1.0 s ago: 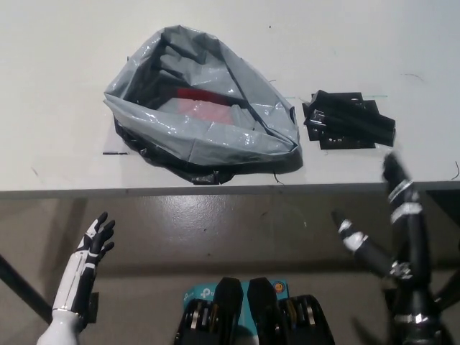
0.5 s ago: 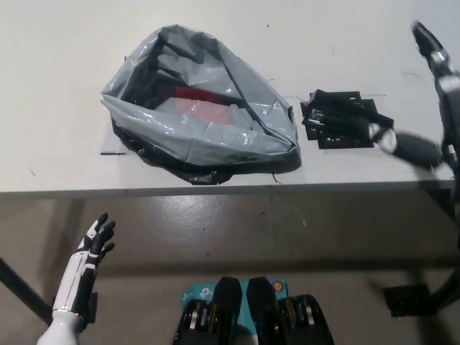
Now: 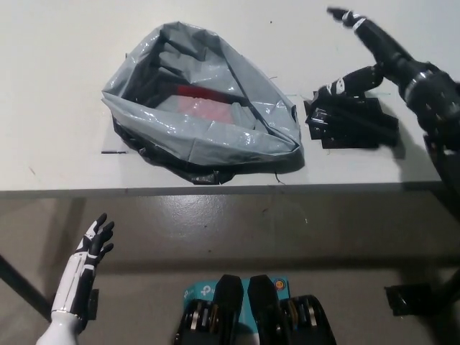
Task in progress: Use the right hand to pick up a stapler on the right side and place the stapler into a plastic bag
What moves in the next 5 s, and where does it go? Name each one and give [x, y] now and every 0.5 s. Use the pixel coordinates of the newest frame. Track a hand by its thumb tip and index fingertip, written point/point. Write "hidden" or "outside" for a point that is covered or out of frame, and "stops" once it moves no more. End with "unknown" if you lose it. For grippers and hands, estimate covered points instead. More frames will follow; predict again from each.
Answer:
black stapler: [351, 119] [351, 119] [351, 119] [352, 118] [354, 114] [356, 100] [365, 89] [347, 37] [279, 6] [203, 33] [195, 69]
left hand: [99, 235]/[105, 215] [96, 233]/[101, 213] [95, 234]/[101, 213] [97, 234]/[104, 213] [99, 231]/[105, 210] [96, 228]/[104, 206] [96, 228]/[104, 207] [99, 224]/[106, 202] [101, 220]/[108, 199] [104, 216]/[112, 194] [112, 214]/[120, 193]
right hand: [316, 93]/[328, 9] [330, 121]/[336, 58] [334, 140]/[345, 84] [337, 131]/[344, 86] [334, 113]/[349, 88] [340, 87]/[356, 71] [365, 65]/[362, 59] [355, 15]/[349, 12] outside [192, 13]/[205, 7] [170, 57]/[188, 32]

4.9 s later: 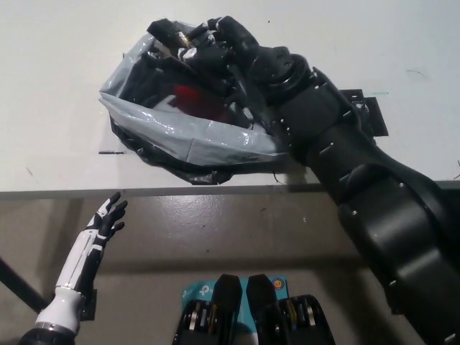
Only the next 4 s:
black stapler: [197, 63] [187, 92] [185, 100] stops
left hand: [111, 214]/[119, 193] [115, 212]/[123, 191] [116, 210]/[125, 189] [117, 213]/[126, 194] [119, 214]/[127, 196] [121, 208]/[129, 190] [119, 216]/[128, 199] stops
right hand: [171, 52]/[189, 34] [168, 75]/[182, 23] [180, 53]/[203, 3] [220, 52]/[249, 0] [264, 158]/[286, 75] [286, 200]/[321, 108] [317, 238]/[344, 170] [334, 257]/[357, 204] [331, 251]/[356, 200]

